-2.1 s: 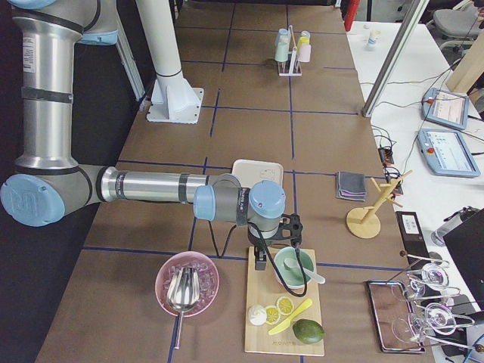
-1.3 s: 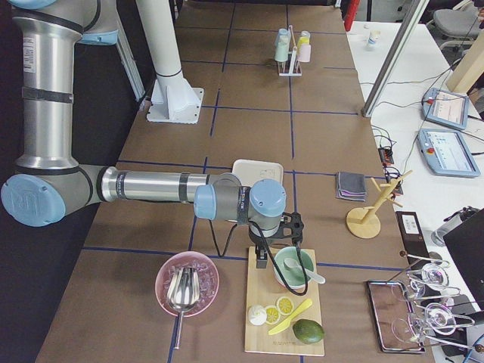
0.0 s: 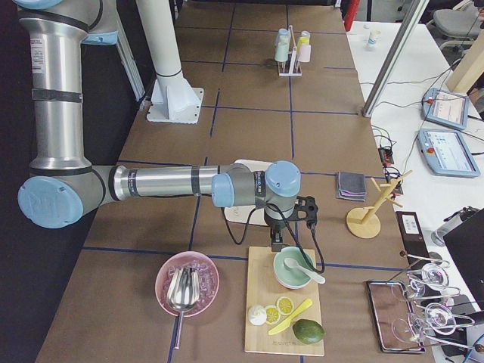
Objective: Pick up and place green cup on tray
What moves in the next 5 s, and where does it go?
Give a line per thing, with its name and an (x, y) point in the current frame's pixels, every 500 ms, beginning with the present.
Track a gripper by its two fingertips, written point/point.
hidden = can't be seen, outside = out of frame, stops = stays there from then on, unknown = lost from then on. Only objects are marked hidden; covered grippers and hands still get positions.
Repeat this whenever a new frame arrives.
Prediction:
robot's right gripper: (275, 221)/(275, 246) (272, 205)/(270, 228) (258, 207)/(255, 229) (253, 208)/(249, 228) (249, 212)/(246, 232) (248, 213)/(244, 233) (247, 216)/(244, 231) (247, 218)/(244, 230) (246, 219)/(244, 229) (246, 222)/(245, 227) (245, 223)/(245, 225)

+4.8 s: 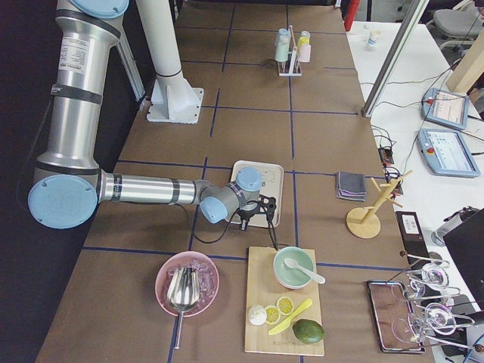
cream rectangular tray: (257, 194) (259, 188) (262, 179) (267, 162) (275, 135) (284, 108) (272, 100) (263, 105) (259, 107) stops
robot's right gripper: (245, 224)/(245, 226) (247, 219)/(246, 220) (249, 206)/(249, 207) (255, 190)/(255, 192) (268, 161)/(267, 163) (270, 129)/(269, 130) (257, 119)/(257, 120) (252, 123)/(252, 124) (252, 124)/(252, 125) (252, 123)/(252, 127) (256, 115)/(255, 130)

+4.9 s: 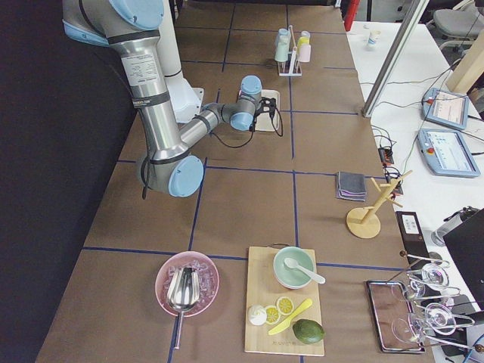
robot's left gripper: outside outside outside outside outside/(280, 2) outside/(280, 8) (286, 9)/(272, 19) (282, 22)/(269, 26) (284, 32)/(272, 29) (281, 43)/(270, 37) (281, 48)/(271, 41)
robot's right gripper: (255, 116)/(253, 130) (263, 114)/(261, 130) (272, 116)/(269, 132) (279, 123)/(277, 139) (280, 146)/(280, 164) (274, 174)/(276, 194) (271, 180)/(273, 200) stops

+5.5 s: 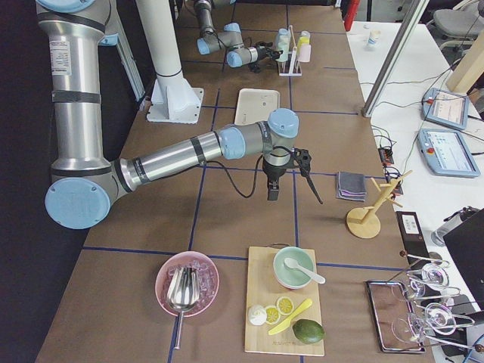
light green cup: (281, 52) (281, 52) (281, 52) (282, 52) (283, 52) (284, 50) (286, 47) (287, 40) (288, 34) (290, 25) (290, 18)
robot's left gripper: (283, 51)/(273, 44) (286, 53)/(277, 47) (290, 53)/(280, 46) (290, 53)/(281, 47) (291, 54)/(282, 48) (292, 51)/(285, 47) (293, 50)/(285, 45) (293, 44)/(286, 40) (296, 37)/(289, 32) (298, 27)/(290, 24) (299, 16)/(291, 17)

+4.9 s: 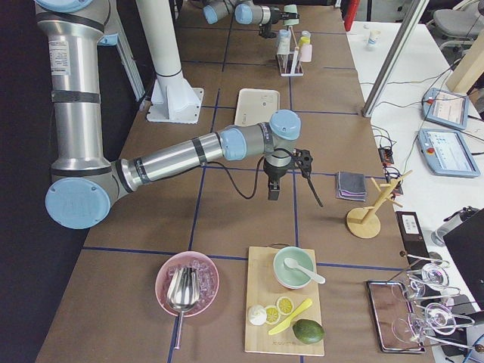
light green cup: (291, 15) (286, 28) (282, 41) (277, 55) (274, 71) (270, 81) (266, 89) (264, 94) (263, 98) (262, 101) (261, 101)
robot's left gripper: (299, 16)/(291, 16) (295, 26)/(286, 32) (289, 38)/(280, 47) (283, 56)/(274, 65) (281, 74)/(273, 81) (275, 86)/(266, 92) (272, 95)/(263, 99) (271, 98)/(262, 102) (272, 100)/(263, 104) (273, 98)/(261, 104) (276, 95)/(264, 101)

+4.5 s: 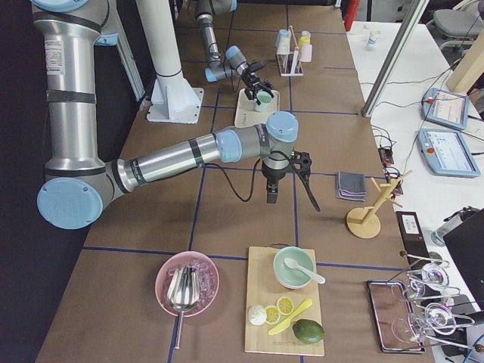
robot's left gripper: (273, 98)/(261, 104) (276, 95)/(264, 102) (278, 90)/(266, 98) (285, 82)/(272, 91) (301, 65)/(290, 73) (310, 34)/(302, 42) (305, 1)/(302, 7) outside outside/(278, 2) outside outside
robot's right gripper: (270, 179)/(270, 201) (270, 179)/(270, 201) (270, 179)/(270, 201) (271, 179)/(271, 201) (273, 177)/(273, 199) (274, 177)/(274, 200) (276, 176)/(276, 198) (277, 176)/(277, 199) (279, 179)/(278, 202) (281, 199)/(280, 225) (268, 238)/(269, 267)

